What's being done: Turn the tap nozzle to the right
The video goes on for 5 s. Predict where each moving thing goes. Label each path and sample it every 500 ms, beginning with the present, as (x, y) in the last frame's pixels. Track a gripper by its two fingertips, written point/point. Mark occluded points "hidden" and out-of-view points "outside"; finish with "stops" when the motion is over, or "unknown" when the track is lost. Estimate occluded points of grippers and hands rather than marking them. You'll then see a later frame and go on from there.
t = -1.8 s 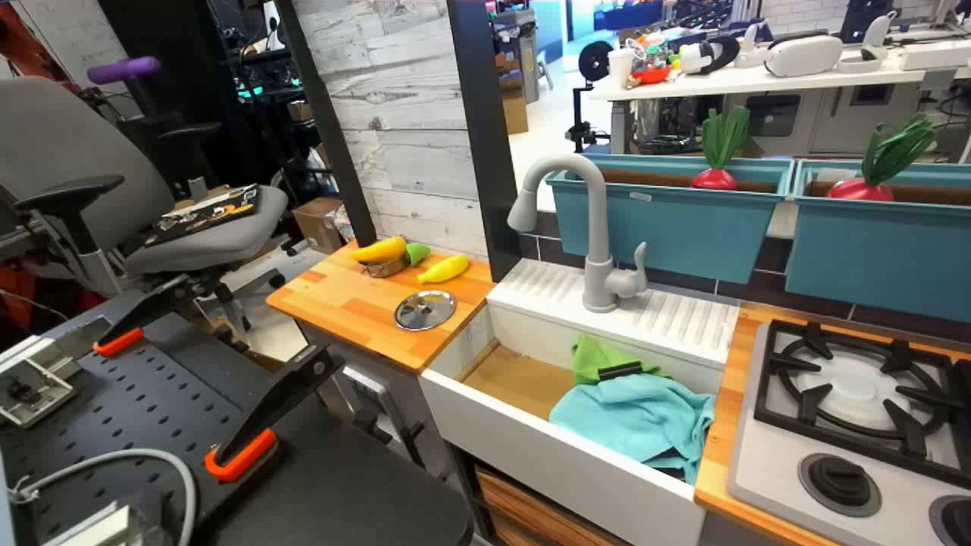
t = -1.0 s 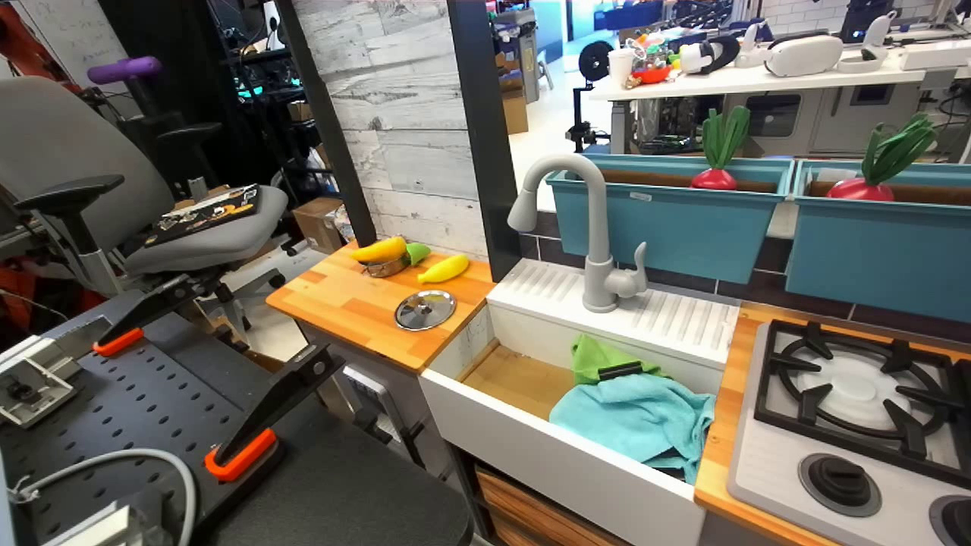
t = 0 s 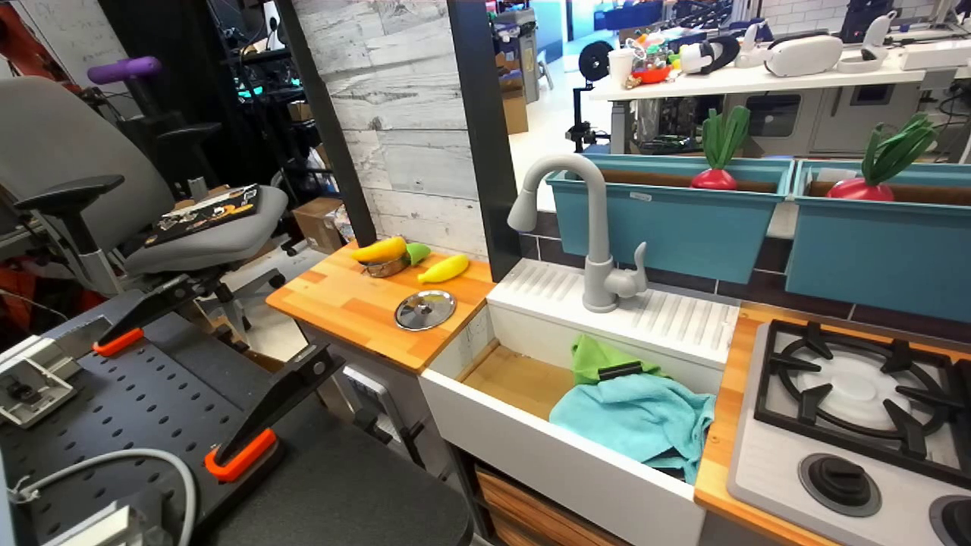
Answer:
gripper: outside outside outside (196, 127)/(187, 103) (248, 189)/(240, 156) (250, 187)/(242, 154) (250, 187)/(242, 154) (274, 166)/(272, 131) (369, 138)/(373, 97) (457, 157)/(469, 113) (502, 172)/(521, 129)

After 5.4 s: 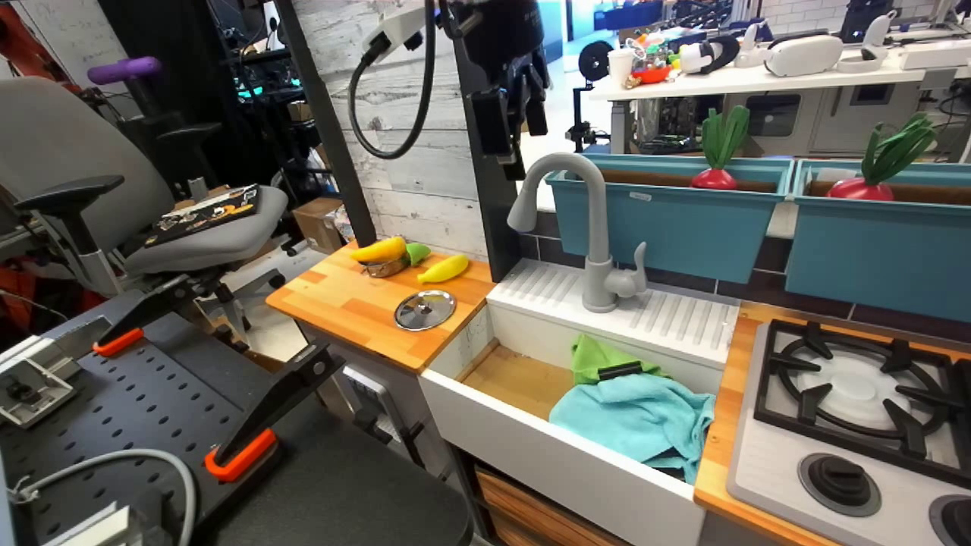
gripper: (517, 180)/(538, 140) (529, 193)/(542, 167) (534, 188)/(536, 178) (538, 194)/(535, 185) (548, 200)/(540, 191) (553, 203)/(543, 194) (565, 214)/(542, 195) (583, 231)/(540, 195) (569, 225)/(525, 188) (479, 180)/(441, 139) (423, 160)/(393, 118)

